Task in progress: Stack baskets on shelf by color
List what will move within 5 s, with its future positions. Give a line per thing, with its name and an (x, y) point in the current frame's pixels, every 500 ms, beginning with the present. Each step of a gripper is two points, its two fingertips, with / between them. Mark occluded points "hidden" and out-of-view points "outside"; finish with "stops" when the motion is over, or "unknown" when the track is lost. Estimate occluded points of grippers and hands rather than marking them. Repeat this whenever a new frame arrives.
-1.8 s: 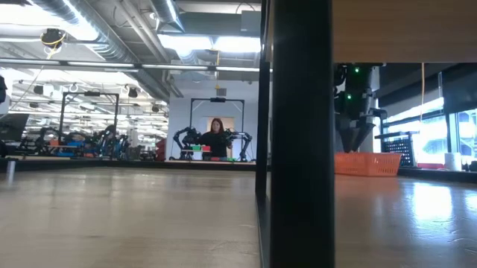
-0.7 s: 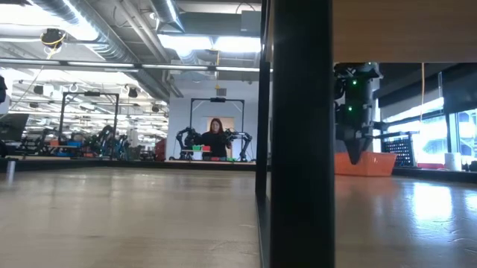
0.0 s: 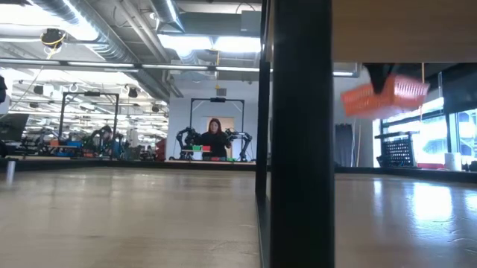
robot's left gripper: outside (213, 3)/(212, 1) outside outside outside outside outside outside outside outside outside
robot's right gripper: (379, 103)/(379, 103) (364, 11)/(364, 11) outside outside outside outside outside outside outside outside outside

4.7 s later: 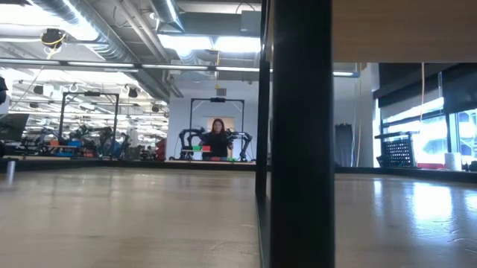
robot's left gripper: outside outside outside outside outside outside outside (120, 27)/(120, 27) (127, 57)/(127, 57) (128, 61)/(128, 61) (128, 67)/(128, 67)
robot's right gripper: outside outside outside outside outside outside outside (400, 20)/(400, 20) (386, 63)/(386, 63) stops

